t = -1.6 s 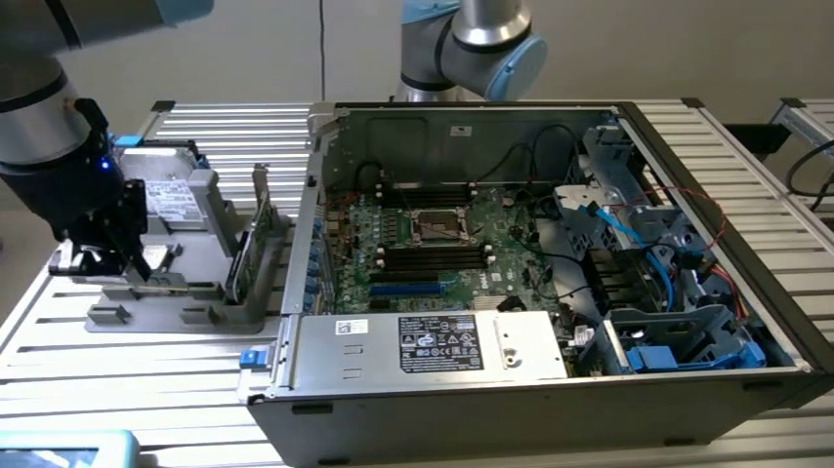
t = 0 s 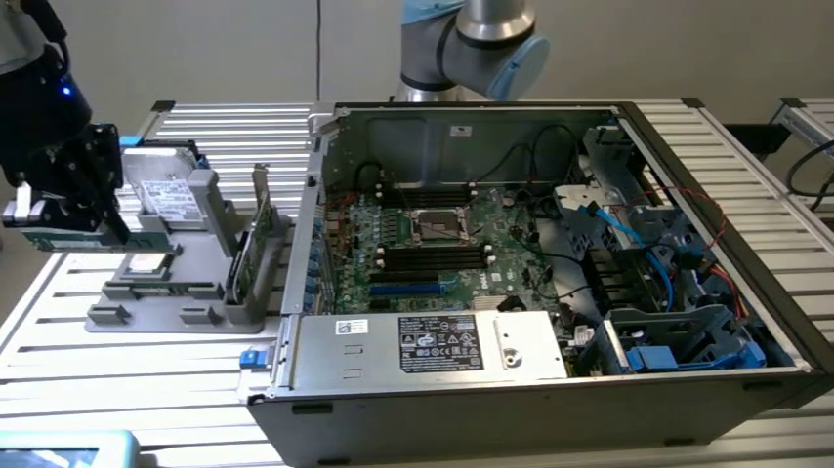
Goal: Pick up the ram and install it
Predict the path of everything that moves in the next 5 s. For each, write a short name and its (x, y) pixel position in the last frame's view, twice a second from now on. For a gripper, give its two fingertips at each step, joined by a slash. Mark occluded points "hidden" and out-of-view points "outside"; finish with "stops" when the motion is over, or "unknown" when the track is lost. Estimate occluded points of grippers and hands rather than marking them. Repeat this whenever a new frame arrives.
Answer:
green RAM stick: (98, 242) (101, 226) (105, 210) (108, 195) (121, 180) (141, 167) (166, 160) (195, 158) (224, 156) (253, 155) (283, 154)
gripper: (119, 240)/(118, 243) (120, 228)/(118, 231) (125, 212)/(123, 215) (132, 194)/(130, 197) (144, 176)/(142, 179) (164, 162)/(162, 166) (189, 155)/(187, 158) (219, 153)/(217, 156) (248, 152)/(247, 155) (278, 151)/(277, 154) (307, 151)/(307, 154)

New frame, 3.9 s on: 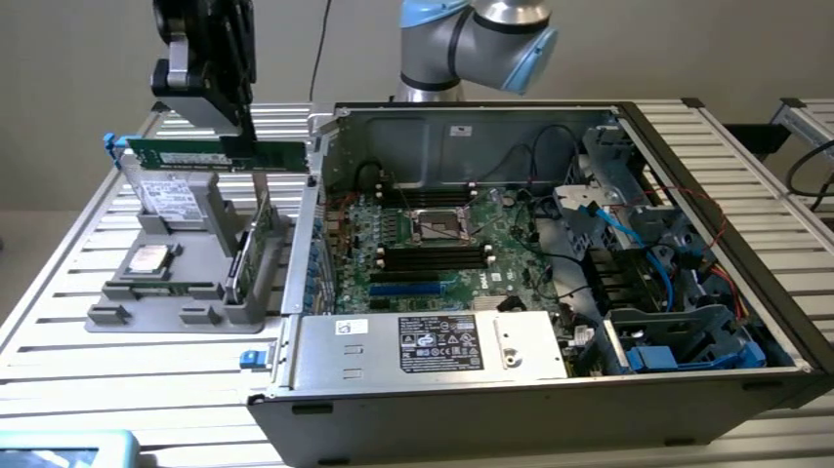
green RAM stick: (218, 156) (247, 155) (277, 155) (307, 154) (337, 153) (367, 152) (396, 152) (421, 150) (442, 146) (444, 137) (446, 136)
gripper: (242, 152)/(241, 155) (272, 152)/(271, 155) (301, 151)/(301, 154) (331, 150)/(331, 153) (361, 149)/(361, 152) (390, 149)/(390, 152) (419, 148)/(419, 151) (447, 148)/(448, 151) (464, 142)/(465, 145) (466, 134)/(466, 137) (468, 133)/(469, 135)

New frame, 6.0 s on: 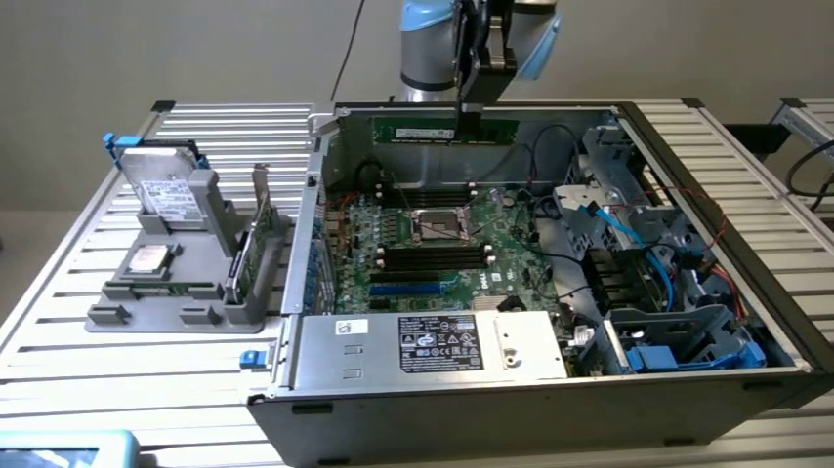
green RAM stick: (446, 131) (444, 132) (443, 134) (441, 136) (440, 137) (440, 135) (440, 134) (440, 135) (441, 140) (442, 147) (442, 151)
gripper: (465, 127)/(466, 130) (464, 127)/(464, 129) (462, 129)/(463, 131) (460, 132)/(461, 134) (457, 132)/(458, 134) (457, 131)/(457, 133) (457, 130)/(457, 132) (457, 131)/(457, 133) (458, 136)/(458, 138) (458, 143)/(459, 145) (458, 149)/(459, 151)

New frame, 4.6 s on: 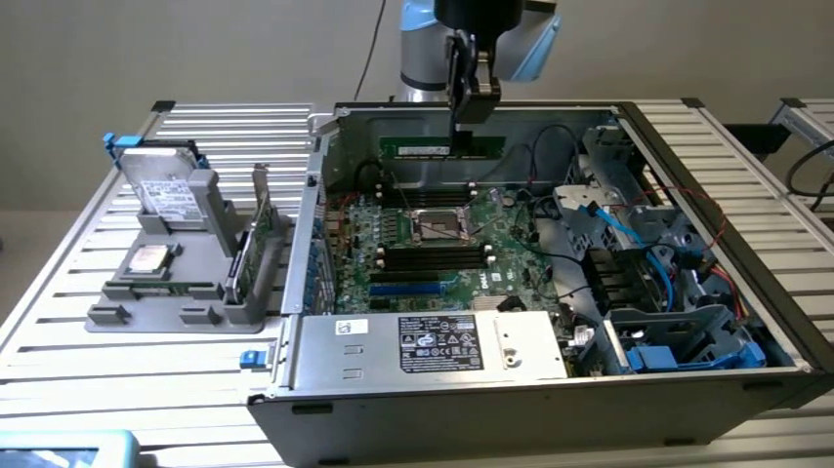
green RAM stick: (442, 148) (442, 151) (442, 155) (442, 160) (442, 165) (441, 172) (440, 176) (439, 178) (439, 181) (440, 185) (440, 190)
gripper: (458, 144)/(459, 146) (458, 150)/(459, 152) (457, 150)/(458, 152) (458, 155)/(459, 157) (457, 161)/(458, 163) (456, 168)/(457, 170) (456, 174)/(456, 176) (455, 175)/(456, 177) (455, 177)/(456, 179) (455, 181)/(455, 183) (454, 187)/(455, 189)

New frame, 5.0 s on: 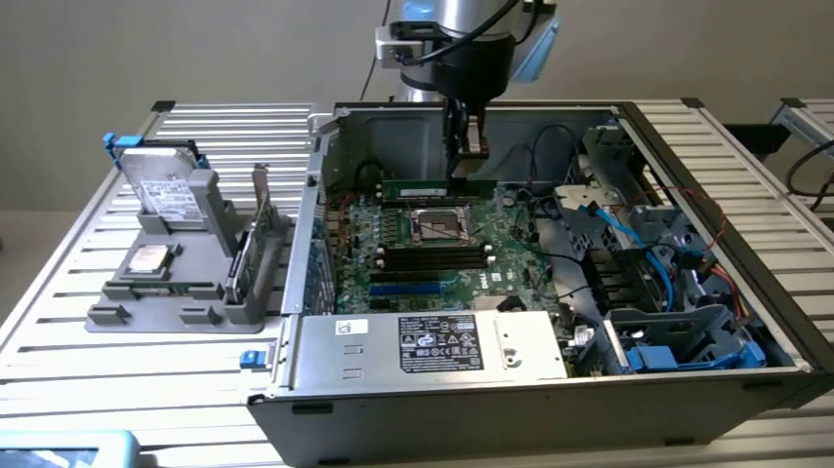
green RAM stick: (440, 190) (440, 195) (440, 200) (440, 206) (439, 211) (439, 215) (439, 220) (439, 224) stops
gripper: (454, 187)/(455, 189) (454, 193)/(455, 195) (454, 198)/(455, 200) (454, 203)/(455, 205) (454, 208)/(455, 210) (453, 213)/(454, 216) (453, 219)/(453, 221) (452, 224)/(452, 226) stops

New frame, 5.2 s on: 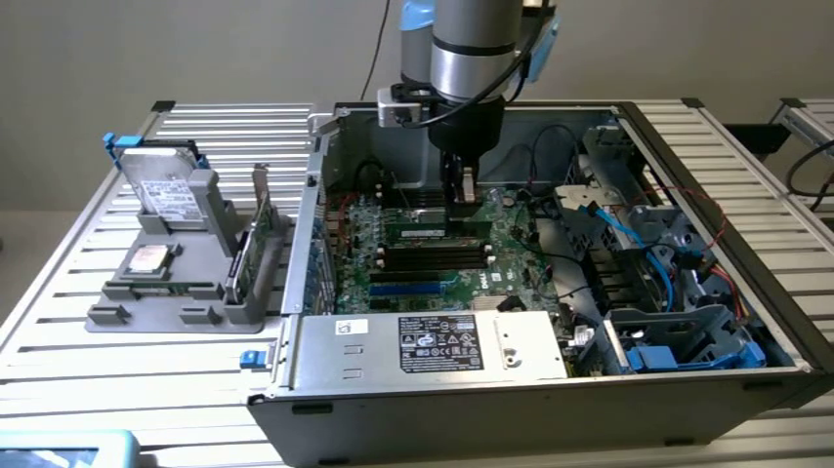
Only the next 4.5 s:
gripper: (452, 228)/(452, 230) (452, 229)/(452, 231) (452, 234)/(452, 236) (452, 236)/(453, 238) (452, 237)/(452, 239) (451, 238)/(452, 240) (451, 240)/(451, 242) stops

